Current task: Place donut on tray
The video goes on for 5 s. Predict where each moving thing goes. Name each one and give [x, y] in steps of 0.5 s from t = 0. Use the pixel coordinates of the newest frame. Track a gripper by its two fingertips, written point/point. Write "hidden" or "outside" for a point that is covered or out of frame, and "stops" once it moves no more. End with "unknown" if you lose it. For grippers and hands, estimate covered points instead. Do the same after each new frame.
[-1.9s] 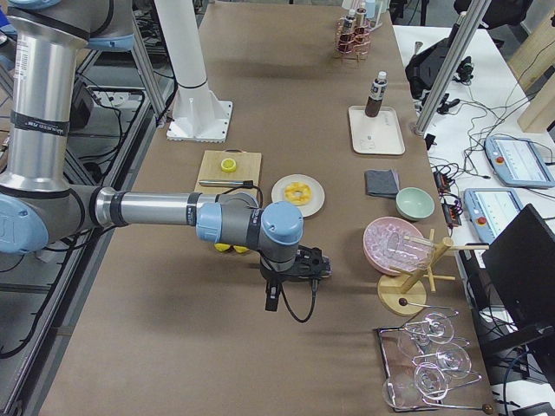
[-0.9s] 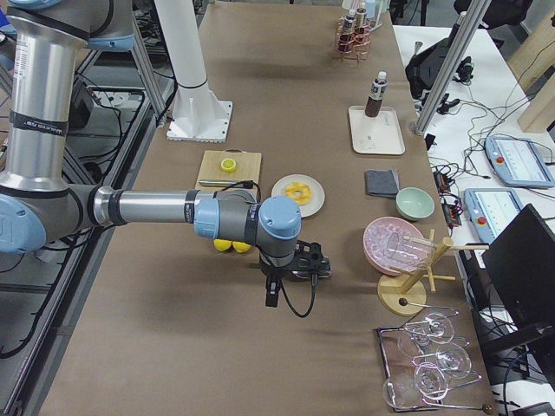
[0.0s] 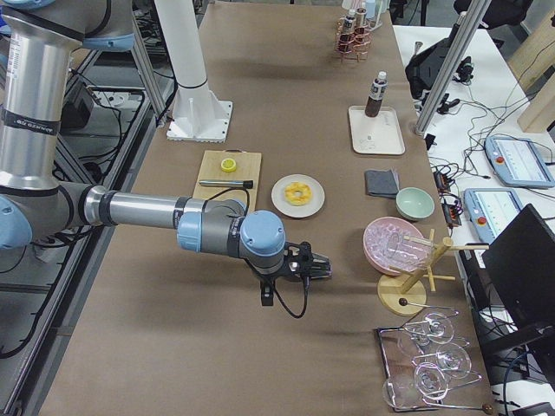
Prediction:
white round plate: [297, 195] [297, 195] [297, 195] [297, 195] [297, 195] [297, 195] [298, 194] [302, 191] [330, 168] [357, 146] [379, 128]
yellow donut: [297, 192] [297, 192] [297, 192] [297, 192] [297, 192] [297, 192] [298, 192] [301, 188] [328, 166] [355, 144] [377, 127]
robot's right gripper: [270, 265]/[270, 297] [287, 252]/[284, 283] [299, 237]/[293, 265] [304, 222]/[297, 247] [307, 209]/[300, 232] [297, 202]/[291, 222] [293, 209]/[288, 219] [294, 206]/[294, 206] [319, 188]/[319, 188] [354, 156]/[353, 156] [368, 139]/[367, 139]

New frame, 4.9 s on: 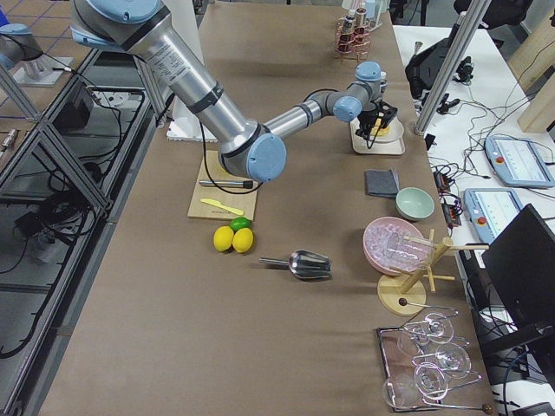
robot's right gripper: [367, 141]/[367, 141] [367, 139]/[367, 140] [369, 137]/[367, 141] [373, 124]/[361, 138] [356, 140]/[347, 157] [336, 171]/[331, 191] [314, 221]/[312, 247] [291, 258]/[290, 289] [282, 269]/[279, 300] [277, 272]/[274, 304] [276, 274]/[272, 306]

